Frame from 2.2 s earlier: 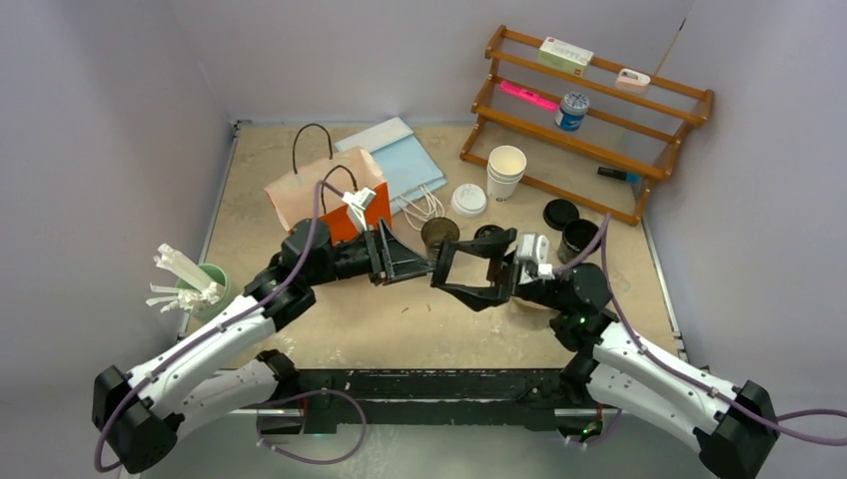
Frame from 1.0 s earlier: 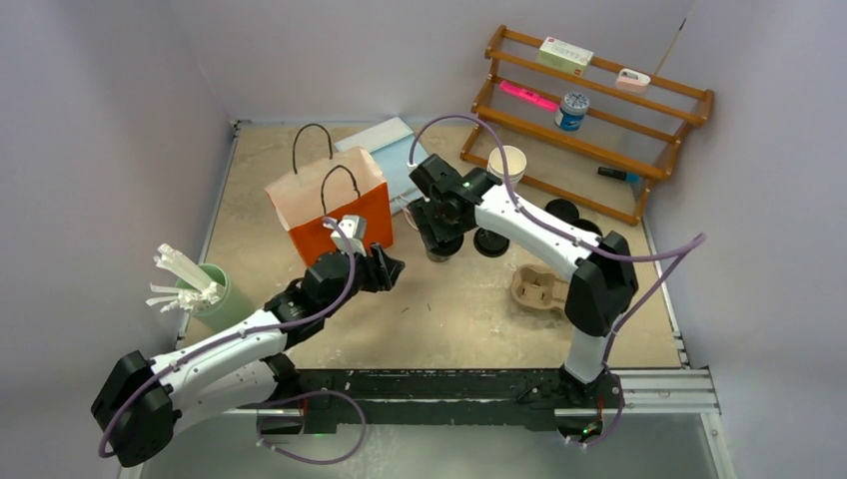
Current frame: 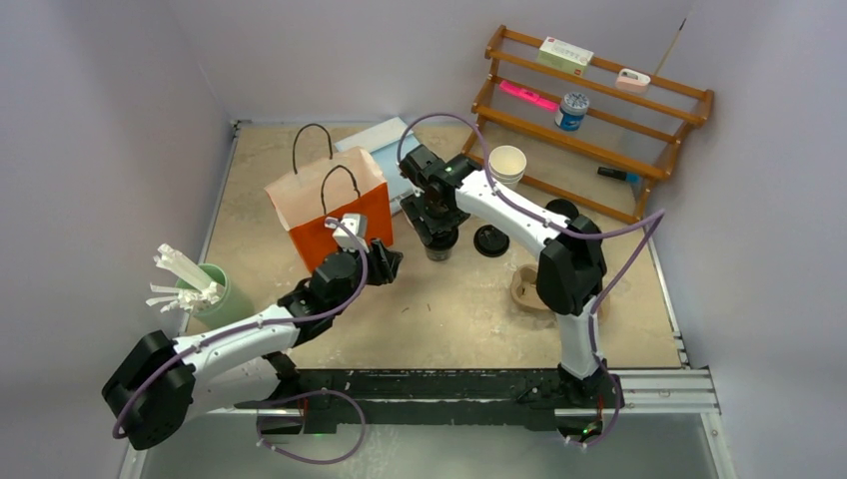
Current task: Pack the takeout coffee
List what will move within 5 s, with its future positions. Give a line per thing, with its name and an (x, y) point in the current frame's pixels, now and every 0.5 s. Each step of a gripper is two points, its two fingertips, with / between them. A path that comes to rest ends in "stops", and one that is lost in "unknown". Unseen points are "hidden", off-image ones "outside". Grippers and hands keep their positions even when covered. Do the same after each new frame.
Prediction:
robot's left gripper: (383, 251)/(400, 253) (386, 253)/(402, 255) (389, 255)/(404, 257) (393, 259)/(408, 261) (395, 256)/(410, 259) (394, 257)/(410, 260) (396, 257)/(411, 261) (399, 257)/(414, 260) stops

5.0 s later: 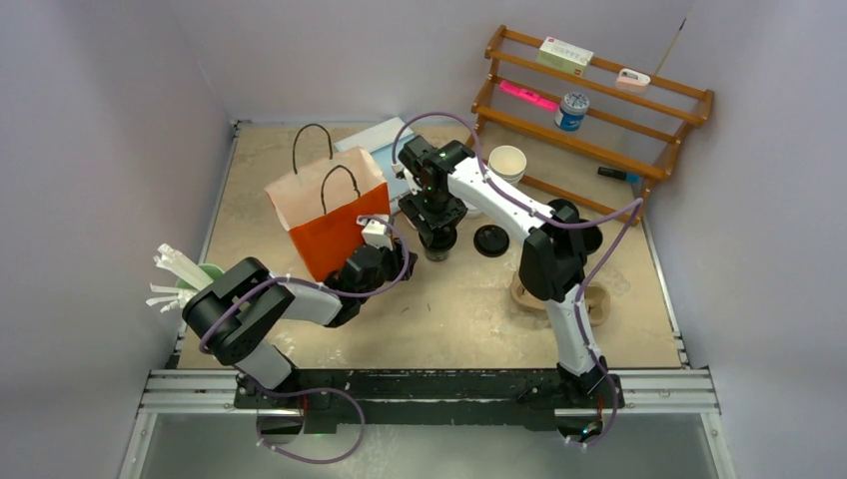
black coffee cup: (439, 239) (440, 239) (444, 239) (447, 239) (446, 238) (446, 238) (446, 238) (449, 239) (456, 245) (462, 261) (461, 271)
robot's left gripper: (400, 251)/(415, 254) (401, 252)/(416, 255) (406, 249)/(421, 252) (408, 243)/(423, 246) (414, 236)/(429, 238) (421, 227)/(432, 227) (435, 226)/(436, 226) (444, 226)/(445, 225) (450, 233)/(451, 233) (459, 246)/(460, 246) (447, 261)/(448, 261)
robot's right gripper: (430, 247)/(452, 233) (431, 245)/(453, 231) (437, 247)/(460, 233) (442, 241)/(466, 228) (437, 236)/(460, 224) (438, 236)/(460, 224) (438, 236)/(460, 224) (440, 236)/(463, 225) (447, 244)/(470, 232) (456, 260)/(478, 248) (452, 276)/(474, 261)

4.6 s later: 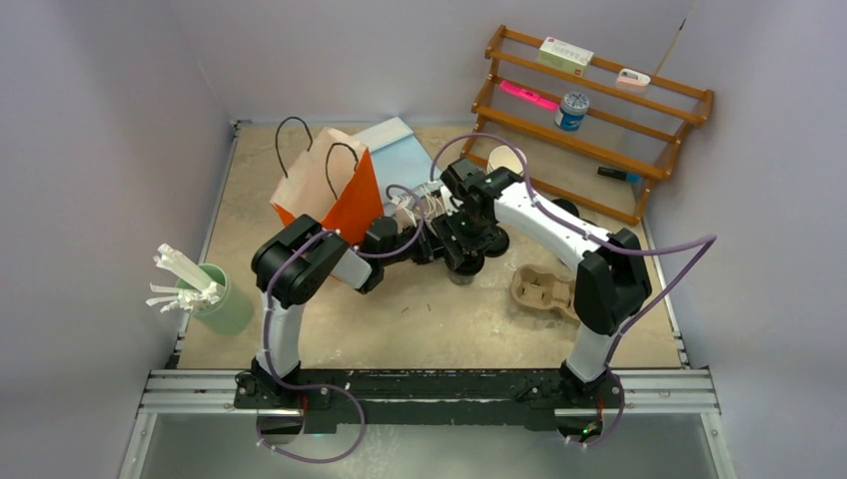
robot's left gripper: (456, 250)/(457, 250) (444, 263)/(445, 263) (426, 273)/(429, 273) (430, 259)/(435, 258) (433, 255)/(439, 253) (442, 253)/(446, 250) (444, 251)/(447, 249) stops

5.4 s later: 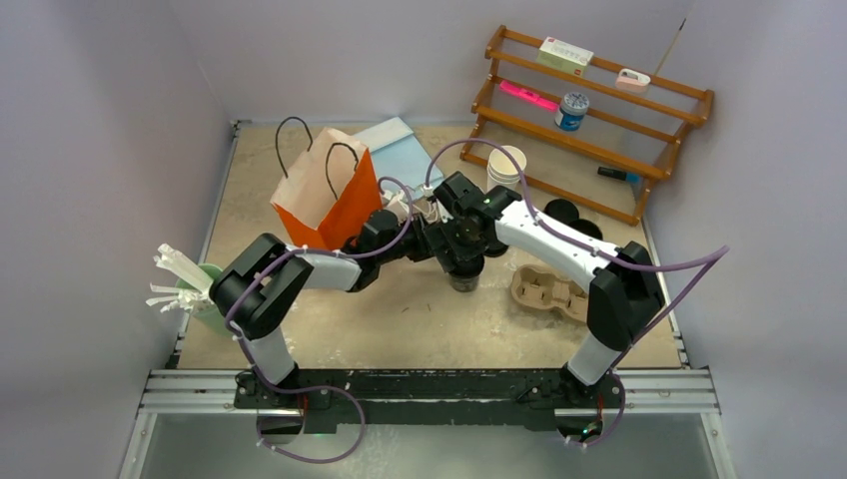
black coffee cup: (464, 271) (471, 284) (476, 294) (478, 298) (479, 304) (480, 310) (479, 310) (484, 305) (492, 298) (487, 296) (474, 290)
robot's left gripper: (450, 248)/(453, 247) (442, 273)/(447, 272) (440, 282)/(445, 282) (448, 287)/(454, 287) (452, 289)/(457, 290) (457, 282)/(463, 282) (447, 279)/(463, 285) (451, 278)/(469, 293) (473, 277)/(488, 295) (483, 279)/(491, 290) (470, 264)/(480, 276)
robot's right gripper: (446, 269)/(476, 251) (444, 255)/(472, 240) (471, 272)/(509, 269) (460, 286)/(494, 285) (466, 288)/(496, 288) (468, 289)/(488, 290) (467, 288)/(500, 290) (492, 300)/(514, 310) (496, 311)/(511, 321) (496, 312)/(505, 318) (479, 306)/(488, 310)

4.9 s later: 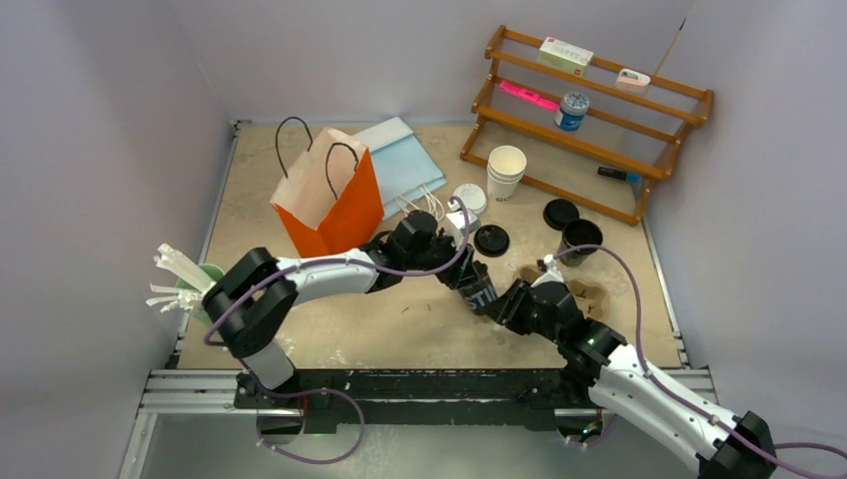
black coffee cup: (476, 290) (457, 288) (438, 274) (430, 269) stops
robot's left gripper: (472, 268)/(480, 280) (452, 264)/(463, 277) (428, 253)/(445, 270) (434, 254)/(457, 277) (427, 248)/(451, 265) (401, 268)/(413, 272) (403, 283)/(418, 287) (410, 292)/(423, 293) (417, 288)/(427, 288) (419, 283)/(428, 283) (420, 283)/(428, 281)
robot's right gripper: (482, 309)/(491, 314) (467, 300)/(480, 304) (467, 292)/(479, 295) (475, 295)/(490, 298) (467, 281)/(482, 281) (446, 261)/(455, 260) (429, 242)/(450, 237) (426, 250)/(444, 243) (430, 252)/(442, 247) stops

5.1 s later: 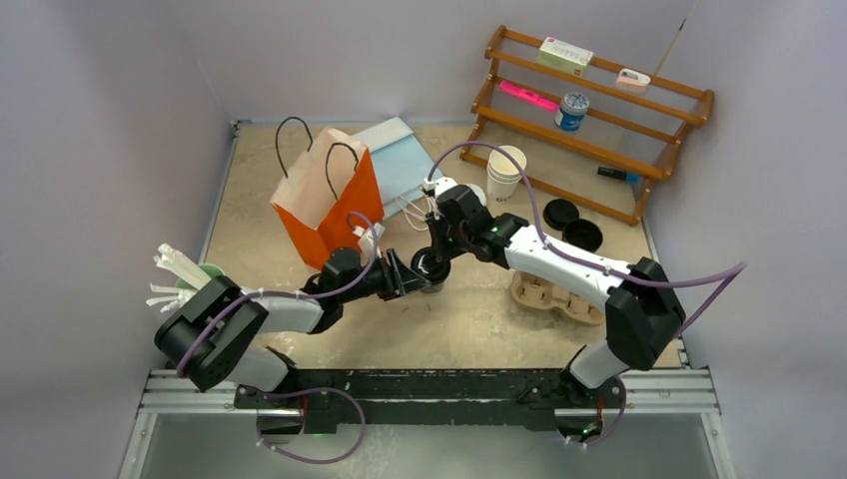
robot's left gripper: (421, 283)/(429, 281) (423, 285)/(429, 282) (426, 287)/(430, 284) (427, 290)/(429, 287) (423, 285)/(428, 282) (413, 283)/(423, 278) (398, 270)/(417, 267) (352, 233)/(378, 232) (313, 224)/(345, 222) (296, 219)/(328, 217) (297, 220)/(329, 218)
robot's right gripper: (433, 249)/(437, 248) (432, 249)/(436, 247) (432, 248)/(435, 247) (431, 248)/(434, 247) (431, 249)/(434, 248) (434, 250)/(437, 248) (427, 251)/(444, 243) (416, 263)/(448, 244) stops

